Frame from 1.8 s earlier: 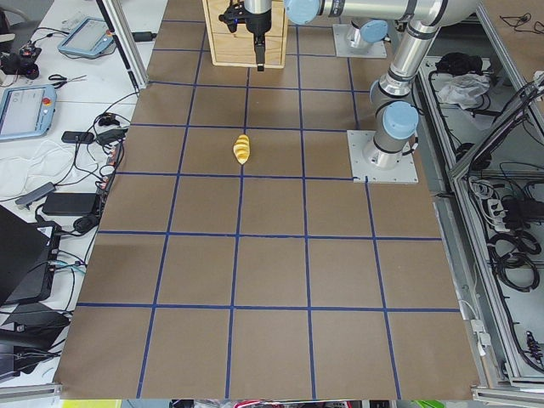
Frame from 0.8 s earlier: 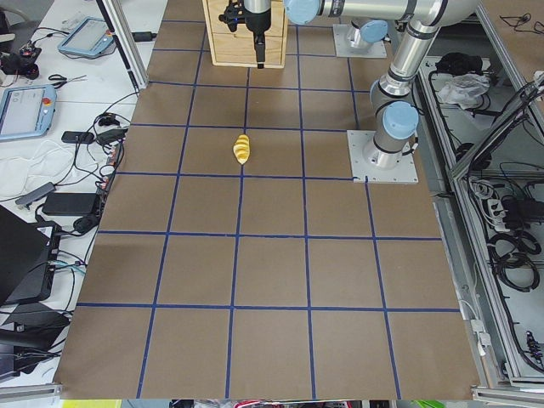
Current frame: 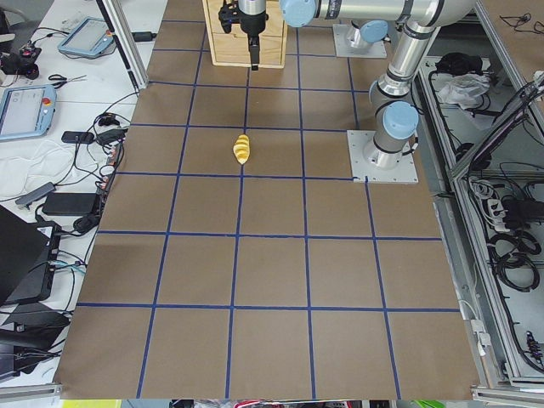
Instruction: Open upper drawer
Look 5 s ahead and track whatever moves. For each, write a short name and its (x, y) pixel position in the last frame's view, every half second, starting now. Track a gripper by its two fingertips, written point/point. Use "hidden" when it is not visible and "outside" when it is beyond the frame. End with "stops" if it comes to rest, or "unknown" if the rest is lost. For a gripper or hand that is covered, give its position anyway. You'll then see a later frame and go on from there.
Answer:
robot gripper: (255, 70)/(255, 63) (246, 65)/(247, 58) (244, 54)/(245, 47) (243, 47)/(245, 41) (242, 41)/(246, 36) (242, 39)/(245, 35) (241, 38)/(245, 33) (242, 39)/(245, 35) (243, 41)/(245, 37) stops

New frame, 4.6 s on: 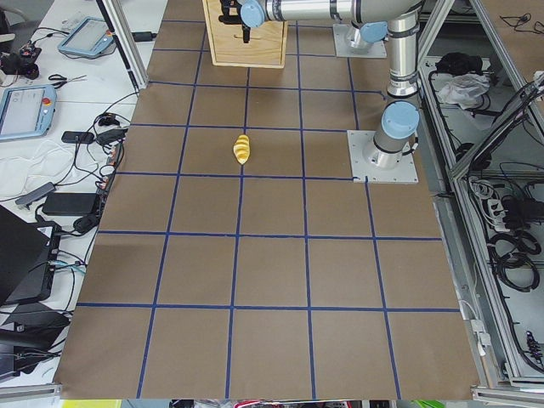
wooden upper drawer with black handle: (244, 10) (244, 11) (244, 13) (244, 15) (243, 17) (243, 18) (243, 20) (243, 22) (243, 24) (242, 26) (242, 29)
robot gripper: (246, 43)/(247, 39) (245, 44)/(246, 40) (244, 45)/(245, 41) (242, 47)/(244, 43) (241, 49)/(242, 46) (240, 51)/(242, 47) (240, 52)/(241, 48) (237, 54)/(239, 51) (236, 56)/(238, 53) (234, 59)/(236, 55) (232, 61)/(234, 58)

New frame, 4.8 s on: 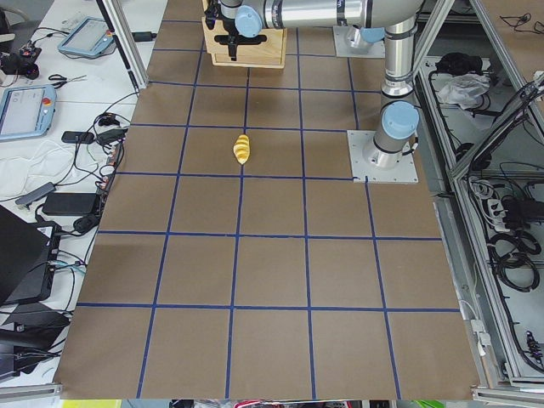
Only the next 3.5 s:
robot gripper: (233, 60)/(235, 57) (232, 62)/(233, 59) (231, 64)/(231, 61) (231, 64)/(232, 60) (231, 65)/(232, 61) (233, 71)/(233, 66) (234, 77)/(234, 71) (235, 81)/(235, 74)

